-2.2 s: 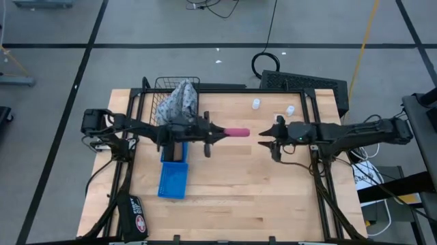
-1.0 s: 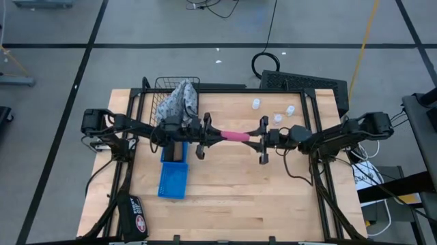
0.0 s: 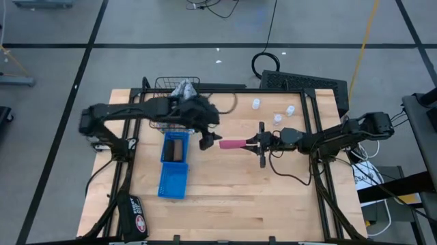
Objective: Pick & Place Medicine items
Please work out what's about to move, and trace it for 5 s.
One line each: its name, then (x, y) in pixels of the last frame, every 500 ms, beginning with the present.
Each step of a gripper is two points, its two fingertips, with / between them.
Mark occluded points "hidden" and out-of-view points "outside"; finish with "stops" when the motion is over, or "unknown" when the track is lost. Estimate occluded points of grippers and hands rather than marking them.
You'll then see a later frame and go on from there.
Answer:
pink bandage roll: (233, 144) (233, 144) (233, 144) (225, 140) (184, 130) (178, 144) (180, 145) stops
robot's left gripper: (219, 124)/(221, 138) (233, 138)/(232, 153) (233, 142)/(233, 148) (225, 136)/(226, 139) (185, 130)/(187, 131) (177, 146)/(179, 147) (179, 147)/(182, 147) (180, 147)/(186, 147) (178, 141)/(187, 143) (173, 116)/(178, 123) (175, 109)/(180, 117)
robot's right gripper: (240, 145)/(240, 143) (240, 145)/(240, 144) (240, 146)/(240, 144) (242, 147)/(242, 142) (246, 147)/(246, 142) (246, 147)/(246, 142) (246, 147)/(246, 142) (246, 147)/(246, 143) (246, 147)/(246, 143) (257, 145)/(257, 140) (265, 129)/(267, 125)

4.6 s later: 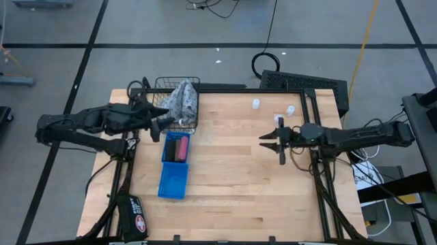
white pill bottle: (277, 119) (277, 119) (277, 119) (277, 119) (277, 119) (276, 120) (273, 121) (270, 125) (262, 136) (254, 148) (248, 157)
robot's left gripper: (172, 111)/(177, 119) (173, 109)/(179, 116) (171, 106)/(178, 113) (171, 104)/(178, 110) (176, 105)/(183, 112) (176, 104)/(183, 111) (176, 104)/(183, 111) (177, 103)/(184, 109) (180, 105)/(187, 110) (219, 141)/(222, 150) (245, 152)/(246, 163)
robot's right gripper: (259, 143)/(259, 138) (269, 128)/(272, 124) (277, 135)/(284, 130) (276, 129)/(284, 124) (272, 125)/(279, 120) (269, 123)/(276, 118) (270, 122)/(274, 119) (261, 129)/(264, 125) (245, 152)/(245, 147) (243, 162)/(243, 157) (244, 162)/(243, 157)

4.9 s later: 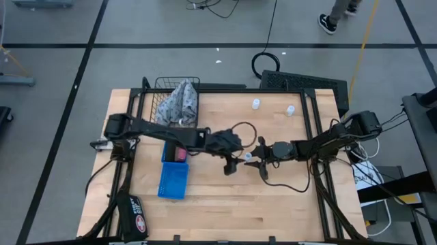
white pill bottle: (248, 157) (248, 157) (248, 157) (247, 157) (237, 152) (219, 144) (194, 159) (175, 171) (170, 169) (169, 169) (170, 173)
robot's left gripper: (243, 150)/(245, 161) (248, 151)/(249, 162) (248, 151)/(249, 161) (248, 151)/(250, 162) (250, 153)/(251, 158) (229, 138)/(232, 143) (188, 154)/(192, 159) (173, 166)/(176, 170) (171, 165)/(173, 170) (171, 165)/(174, 170) (173, 169)/(176, 174)
robot's right gripper: (243, 162)/(243, 157) (244, 162)/(243, 157) (244, 163)/(243, 157) (244, 162)/(243, 157) (244, 163)/(244, 157) (244, 164)/(244, 156) (242, 160)/(242, 152) (239, 148)/(240, 140) stops

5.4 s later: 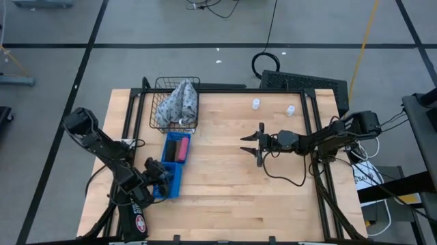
robot's left gripper: (171, 170)/(175, 177) (171, 172)/(175, 178) (173, 172)/(177, 178) (175, 174)/(179, 180) (176, 176)/(179, 181) (176, 173)/(180, 179) (180, 165)/(181, 173) (164, 138)/(164, 147) (156, 125)/(157, 133) (156, 123)/(157, 130) (156, 121)/(157, 129)
robot's right gripper: (239, 147)/(240, 140) (239, 147)/(240, 140) (239, 147)/(240, 140) (239, 147)/(240, 140) (239, 147)/(240, 140) (239, 147)/(240, 140) (241, 143)/(242, 137) (268, 125)/(274, 118) (283, 123)/(291, 120) (285, 121)/(294, 118) (284, 115)/(293, 113)

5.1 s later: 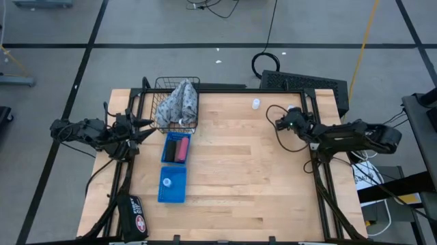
white pill bottle: (290, 110) hidden (268, 120) (252, 141) (241, 154) (239, 155) stops
robot's left gripper: (156, 121)/(157, 129) (156, 121)/(157, 129) (156, 121)/(157, 128) (159, 123)/(161, 130) (175, 131)/(178, 138) (191, 136)/(193, 144) (209, 144)/(210, 152) (226, 153)/(227, 161) (233, 151)/(233, 160) (239, 153)/(238, 162) (239, 150)/(239, 163)
robot's right gripper: (283, 115)/(292, 112) (284, 112)/(290, 110) (265, 122)/(268, 118) (251, 147)/(252, 142) (236, 162)/(235, 156) (235, 167)/(234, 162) (233, 163)/(233, 157) stops

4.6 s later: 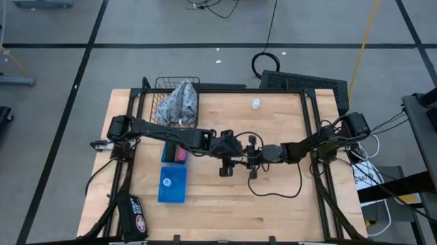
white pill bottle: (236, 157) (237, 157) (237, 157) (231, 156) (207, 157) (179, 174) stops
robot's left gripper: (239, 152)/(239, 161) (238, 149)/(238, 162) (238, 151)/(238, 160) (237, 152)/(237, 158) (210, 149)/(212, 155) (181, 171)/(183, 177) stops

